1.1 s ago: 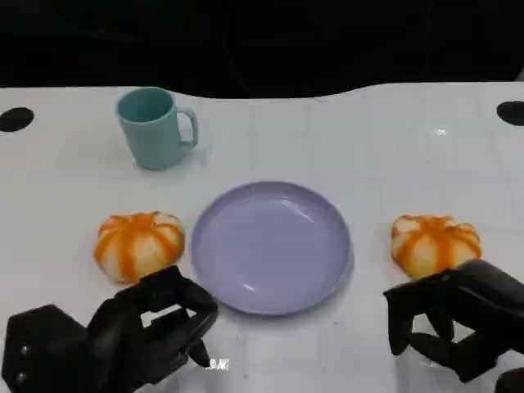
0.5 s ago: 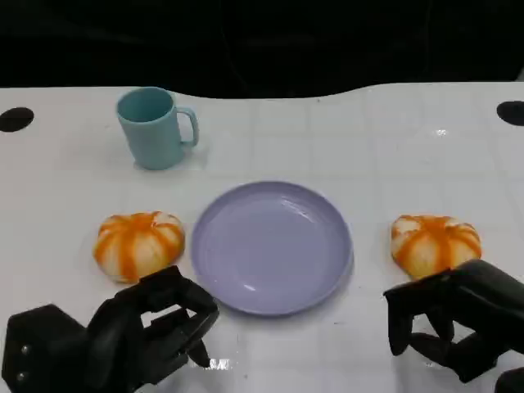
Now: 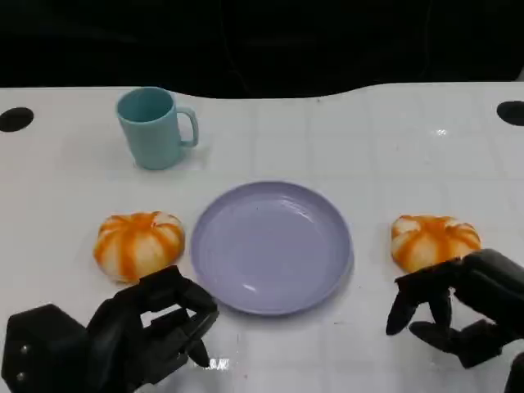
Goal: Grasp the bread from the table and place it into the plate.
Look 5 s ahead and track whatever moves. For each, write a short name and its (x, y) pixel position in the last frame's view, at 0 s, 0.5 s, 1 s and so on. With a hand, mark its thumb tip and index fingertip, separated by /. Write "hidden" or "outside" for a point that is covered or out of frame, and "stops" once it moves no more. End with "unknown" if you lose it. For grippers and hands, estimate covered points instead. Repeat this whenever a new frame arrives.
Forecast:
orange striped bread roll: (436, 250) (436, 250) (436, 250) (436, 250) (436, 250) (439, 246) (443, 237) (433, 219) (408, 193) (356, 186) (314, 208)
right robot hand: (411, 327)/(390, 332) (416, 301)/(381, 271) (449, 274)/(411, 208) (463, 289)/(411, 205) (440, 289)/(386, 218) (432, 279)/(394, 222) (430, 260)/(405, 219) (420, 246)/(397, 209) (396, 231)/(378, 194) (348, 227)/(330, 191) (310, 247)/(288, 214)

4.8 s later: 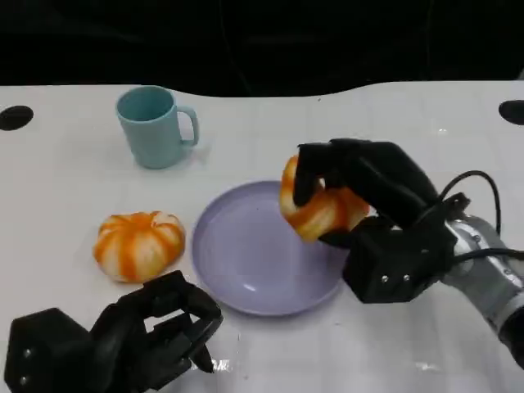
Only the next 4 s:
orange striped bread roll: (324, 198) (298, 223) (289, 239) (285, 248) stops
right robot hand: (320, 237)/(299, 204) (295, 261)/(271, 230) (294, 256)/(259, 207) (300, 253)/(259, 188) (340, 268)/(300, 194) (387, 306)/(349, 266) (405, 316)/(375, 302) (414, 319)/(394, 325) (420, 320)/(405, 339)

